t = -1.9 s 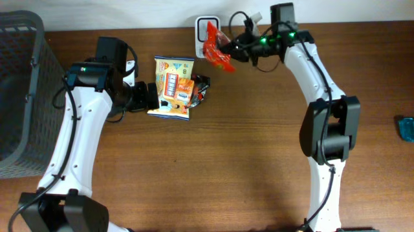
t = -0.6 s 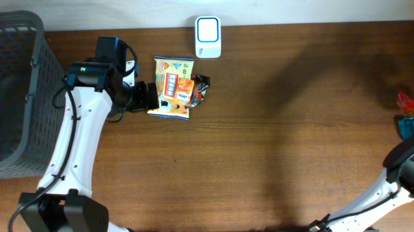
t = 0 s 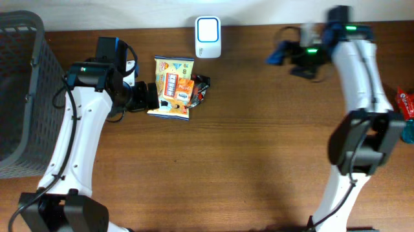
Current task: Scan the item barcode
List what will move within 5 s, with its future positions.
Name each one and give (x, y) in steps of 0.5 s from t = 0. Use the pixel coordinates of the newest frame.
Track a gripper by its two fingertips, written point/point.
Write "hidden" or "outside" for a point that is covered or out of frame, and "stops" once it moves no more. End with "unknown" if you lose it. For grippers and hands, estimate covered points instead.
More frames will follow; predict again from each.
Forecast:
black and red snack packet: (198, 90) (199, 92) (215, 97) (212, 46) (217, 27) hidden hidden hidden hidden hidden hidden
small orange tissue pack: (184, 90) (184, 90) (184, 90) (184, 90) (184, 90) (184, 90) (184, 90) (184, 92) (184, 93) (184, 95) (205, 92)
robot's right gripper: (271, 60)/(292, 71) (193, 89)/(204, 91) (214, 98)/(217, 98) (193, 23)/(193, 23) (212, 34)/(212, 34) (405, 95)/(405, 96) (403, 79)/(410, 97) (199, 80)/(216, 81) (189, 94)/(196, 97) (209, 94)/(210, 94) (173, 99)/(184, 97)

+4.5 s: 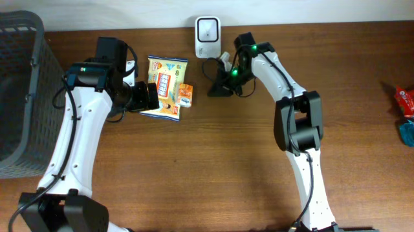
small orange tissue pack: (184, 95) (205, 92) (225, 88) (235, 91) (239, 91) (217, 80) hidden hidden hidden hidden (360, 103)
robot's right gripper: (209, 94)/(210, 94) (173, 99)/(184, 97) (224, 84)/(224, 84) (270, 92)/(283, 97) (243, 91)/(254, 92) (221, 83)/(221, 83) (210, 79)/(210, 79) (231, 19)/(231, 19) (219, 27)/(219, 26) (409, 68)/(409, 68) (405, 94)/outside

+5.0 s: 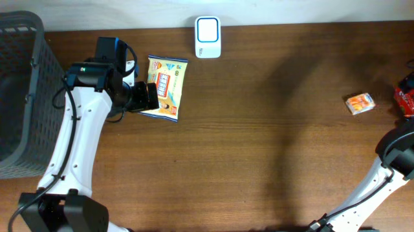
small orange tissue pack: (360, 103) (369, 103) (377, 103) (382, 102) stops
large yellow wipes pack: (164, 88) (164, 88) (164, 88) (164, 88) (164, 88) (166, 89) (190, 97) (232, 105) (234, 93) (221, 101) (220, 102)
robot's right gripper: (405, 94)/outside (350, 107)/(350, 107) (361, 85)/(362, 85) (366, 79)/(369, 82) (169, 83)/(192, 90) (157, 107)/(173, 112) (226, 122)/(226, 122) (219, 108)/(235, 109) (252, 92)/(269, 94) (220, 95)/(220, 95) (222, 82)/(247, 84)

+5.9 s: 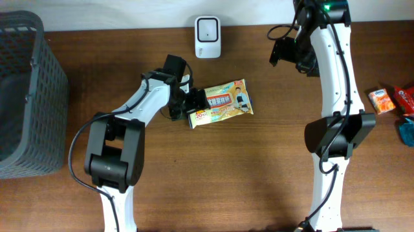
large yellow wipes pack: (220, 103) (190, 98) (193, 96) (178, 87) (124, 72) (193, 100) (213, 106) (213, 106) (213, 102) stops
robot's left gripper: (188, 118)/(210, 109) (177, 105)/(177, 105) (156, 80)/(156, 80) (156, 88)/(156, 88) (108, 68)/(108, 68) (225, 93)/(228, 94) (201, 100)/(201, 100) (214, 96)/(214, 96) (227, 102)/(227, 102) (131, 90)/(158, 74) (124, 90)/(150, 75)
robot's right gripper: (276, 65)/(306, 74) (276, 65)/(306, 74) (276, 65)/(306, 74) (276, 65)/(306, 74) (276, 65)/(306, 74) (276, 65)/(306, 74) (276, 65)/(306, 74) (276, 65)/(306, 74) (276, 65)/(306, 74) (276, 65)/(306, 74) (210, 101)/(210, 101)

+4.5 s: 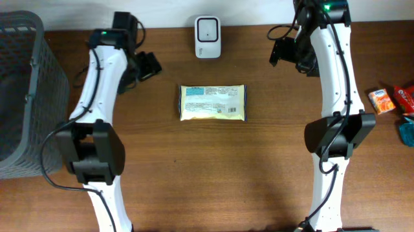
large yellow wipes pack: (213, 102) (213, 102) (211, 104) (212, 105) (215, 109) (221, 116) (222, 117) (221, 112) (221, 81) (226, 24) (324, 42)
robot's right gripper: (276, 65)/(306, 74) (210, 101)/(210, 101) (209, 106)/(234, 98) (199, 121)/(213, 100) (209, 105)/(209, 105) (218, 108)/(222, 111) (224, 102)/(245, 97) (214, 118)/(229, 113) (218, 55)/(218, 55) (220, 16)/(221, 16) (283, 14)/(283, 14)

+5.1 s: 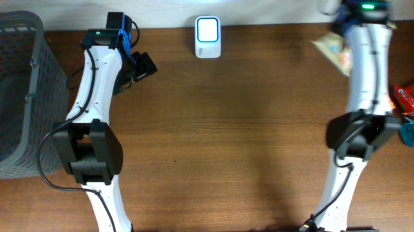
large yellow wipes pack: (346, 48) (357, 75) (369, 101) (380, 128) stops
robot's left gripper: (124, 91)/(150, 75) (124, 90)/(150, 75) (124, 90)/(150, 75) (124, 91)/(150, 75) (124, 90)/(150, 75) (124, 91)/(150, 75) (124, 90)/(150, 75) (124, 90)/(150, 75) (122, 97)/(149, 82) (100, 138)/(136, 132) (89, 155)/(126, 147)
robot's right gripper: (342, 27)/(342, 27) (406, 79)/outside (378, 54)/(408, 82) (330, 141)/(368, 158) (306, 133)/(341, 143) (282, 147)/(314, 137) (289, 142)/(322, 137) (292, 141)/(326, 137) stops

